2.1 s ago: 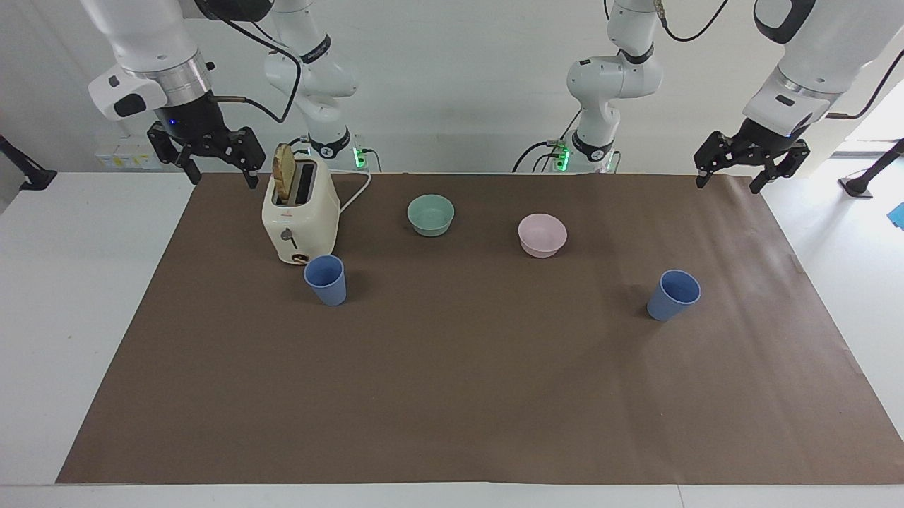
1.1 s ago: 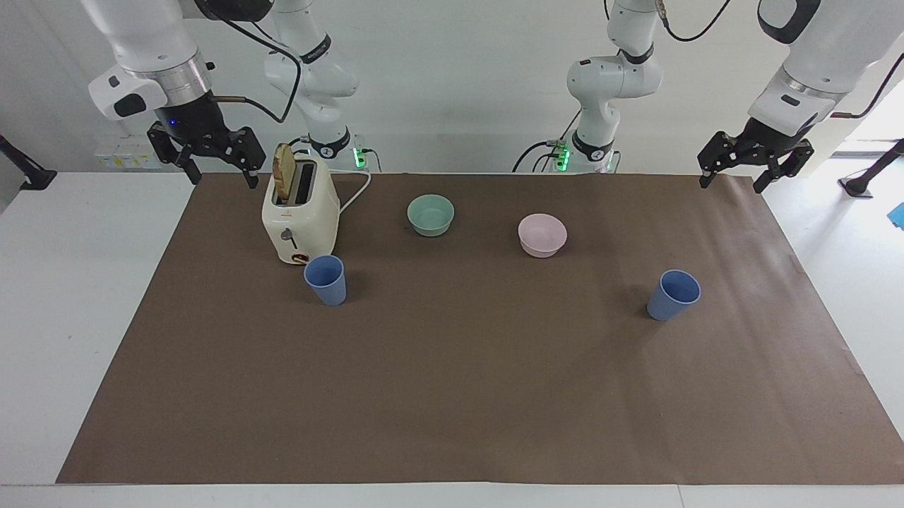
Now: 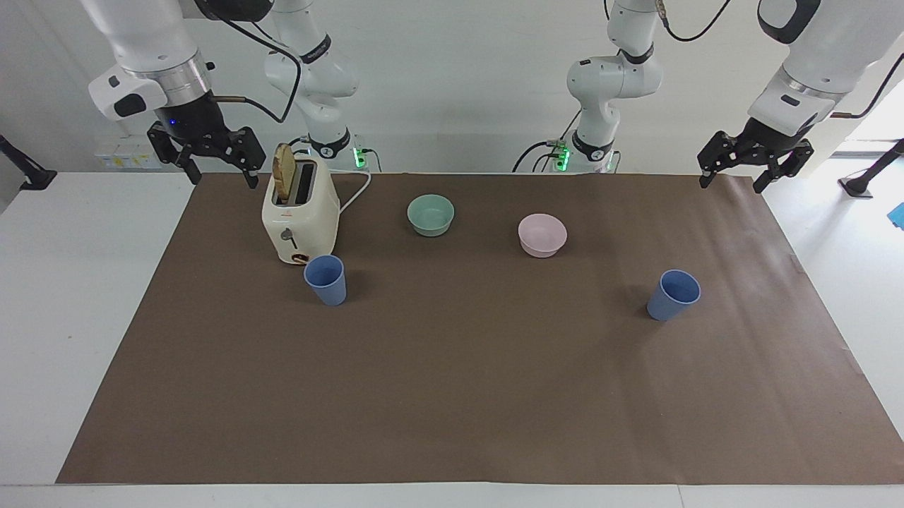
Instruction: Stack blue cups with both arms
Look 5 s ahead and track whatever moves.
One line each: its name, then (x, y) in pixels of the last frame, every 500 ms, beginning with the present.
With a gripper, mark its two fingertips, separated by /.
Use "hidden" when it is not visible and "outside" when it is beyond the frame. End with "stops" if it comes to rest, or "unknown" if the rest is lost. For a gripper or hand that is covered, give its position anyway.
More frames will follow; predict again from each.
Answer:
robot's left gripper: (707, 185)/(757, 188) (707, 185)/(757, 188) (707, 185)/(757, 188) (707, 185)/(757, 188) (706, 185)/(757, 188) (706, 185)/(756, 188) (706, 185)/(756, 188) (706, 185)/(756, 189) (704, 189)/(754, 194) (701, 226)/(748, 230) (700, 251)/(745, 255)

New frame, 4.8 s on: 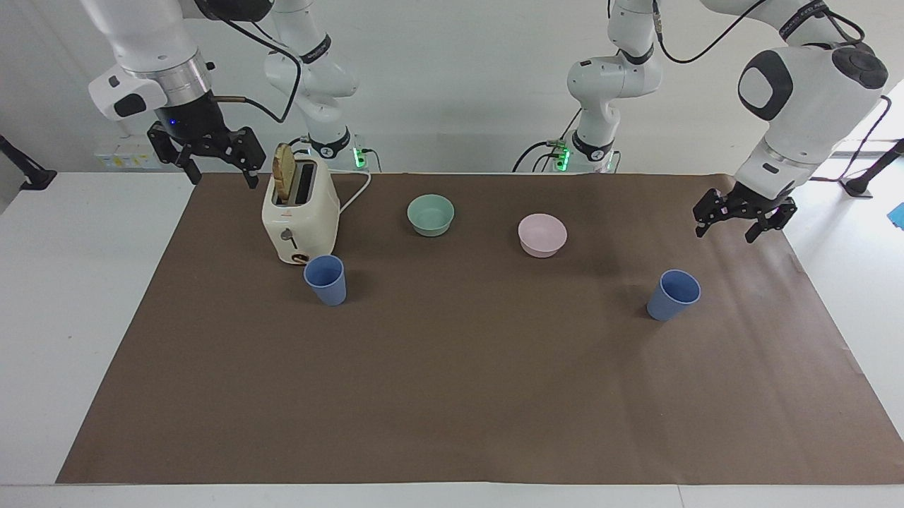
blue cup: (674, 295) (674, 295) (674, 295) (674, 295) (671, 294) (586, 291) (557, 287) stops
robot's left gripper: (703, 243)/(749, 247) (690, 273)/(734, 277) (677, 282)/(716, 286) (682, 296)/(699, 298) (689, 299)/(690, 299) (611, 296)/(612, 297) (573, 290)/(575, 290) (566, 290)/(587, 291) (609, 260)/(652, 264) (658, 214)/(705, 219) (673, 193)/(723, 197)
robot's right gripper: (199, 181)/(252, 185) (199, 181)/(252, 185) (199, 181)/(252, 185) (199, 181)/(252, 185) (199, 181)/(252, 185) (199, 181)/(252, 185) (199, 181)/(252, 185) (201, 182)/(254, 186) (232, 212)/(280, 213) (276, 267)/(318, 268) (287, 276)/(326, 277)

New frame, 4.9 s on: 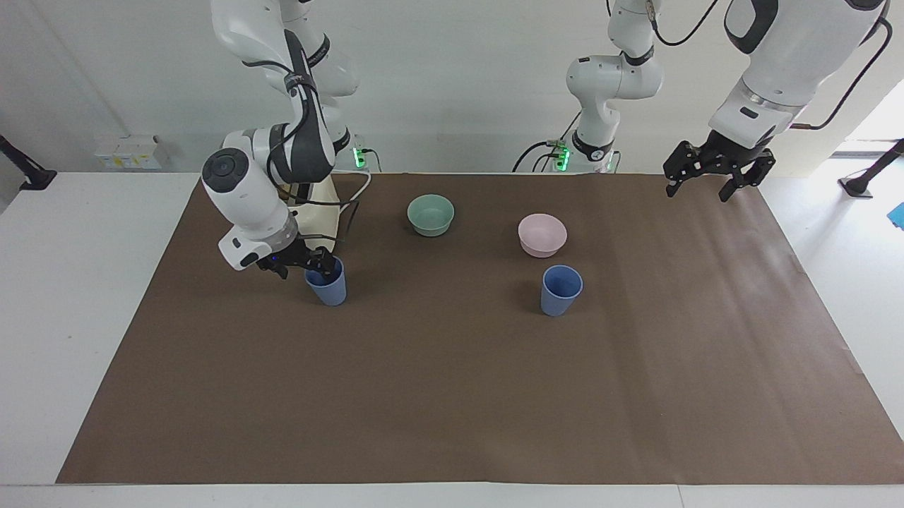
blue cup: (326, 279) (326, 279) (327, 279) (342, 264) (388, 259) (438, 253) (475, 242) (529, 245) (547, 252) (566, 254) (568, 264)
robot's right gripper: (286, 276)/(325, 277) (294, 280)/(325, 280) (314, 284)/(316, 284) (322, 265)/(324, 265) (361, 261)/(363, 260) (415, 255)/(417, 255) (467, 237)/(469, 237) (509, 240)/(511, 239) (541, 258)/(543, 258) (552, 257)/(554, 257) (547, 264)/(549, 264)

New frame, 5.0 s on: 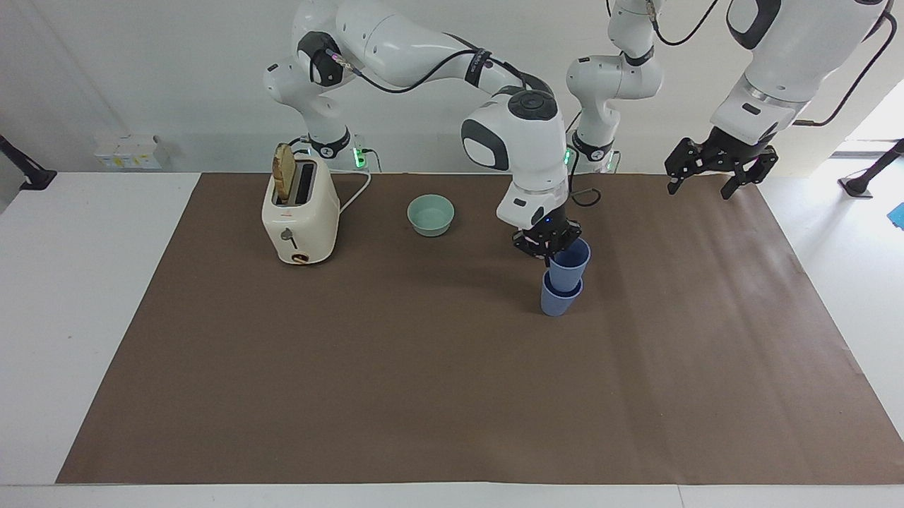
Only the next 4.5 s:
blue cup: (568, 264) (567, 266) (563, 279) stops
robot's right gripper: (547, 264)/(549, 264) (545, 266)/(547, 266) (527, 270)/(557, 266) (487, 270)/(532, 268) (384, 231)/(435, 231) (280, 214)/(333, 218) (220, 196)/(275, 198) (193, 197)/(248, 201) (184, 198)/(238, 203) (185, 198)/(239, 203)

